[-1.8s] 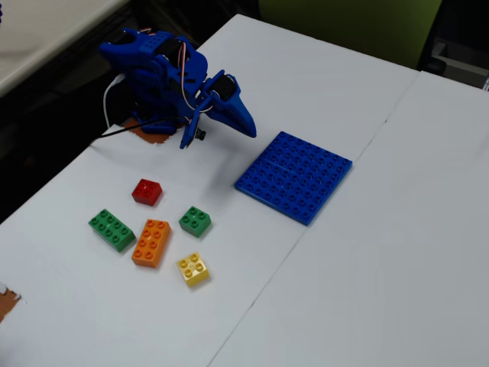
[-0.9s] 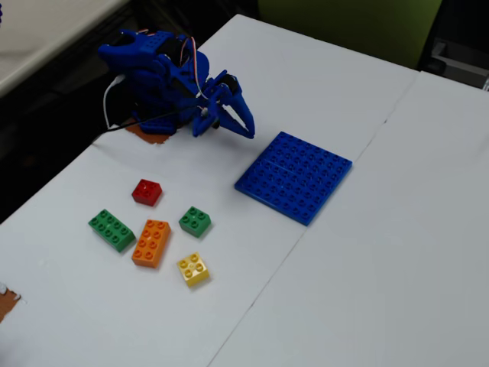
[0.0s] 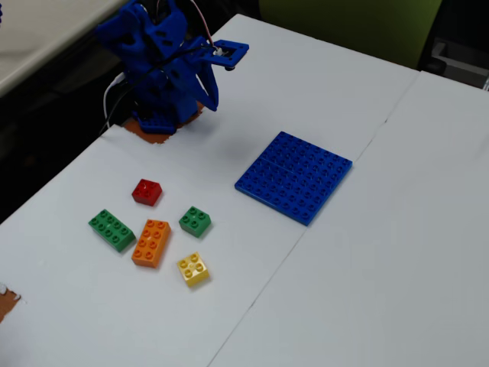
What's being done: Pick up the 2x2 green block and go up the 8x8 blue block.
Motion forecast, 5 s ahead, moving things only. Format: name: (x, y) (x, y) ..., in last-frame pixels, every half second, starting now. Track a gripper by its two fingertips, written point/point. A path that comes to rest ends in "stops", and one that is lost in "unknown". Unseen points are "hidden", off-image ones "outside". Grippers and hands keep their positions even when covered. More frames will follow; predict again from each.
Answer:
green 2x2 block: (195, 222) (195, 222) (195, 222) (195, 222) (195, 222) (195, 222) (195, 222) (196, 194) (208, 154) (250, 129) (292, 103)
gripper: (214, 114)/(214, 114) (198, 134)/(198, 133) (187, 185)/(195, 170) (183, 213)/(202, 199) (183, 235)/(201, 218) (188, 238)/(207, 220) (189, 232)/(203, 217) (187, 226)/(197, 216) (203, 153)/(214, 143) (257, 113)/(268, 104) (282, 117)/(291, 107)

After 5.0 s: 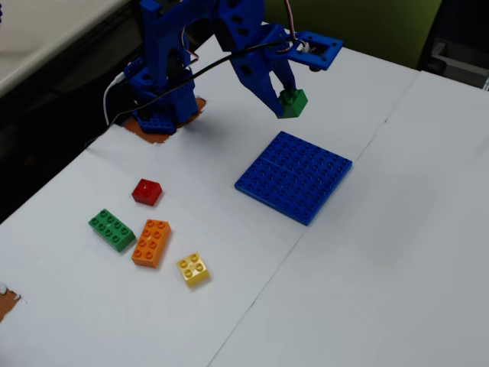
green 2x2 block: (292, 103) (292, 128) (292, 127) (292, 126) (291, 127) (290, 126) stops
gripper: (282, 117)/(291, 107) (282, 141)/(290, 131) (279, 142)/(289, 132) (281, 137)/(291, 127) (280, 138)/(290, 128) (279, 137)/(289, 127) stops

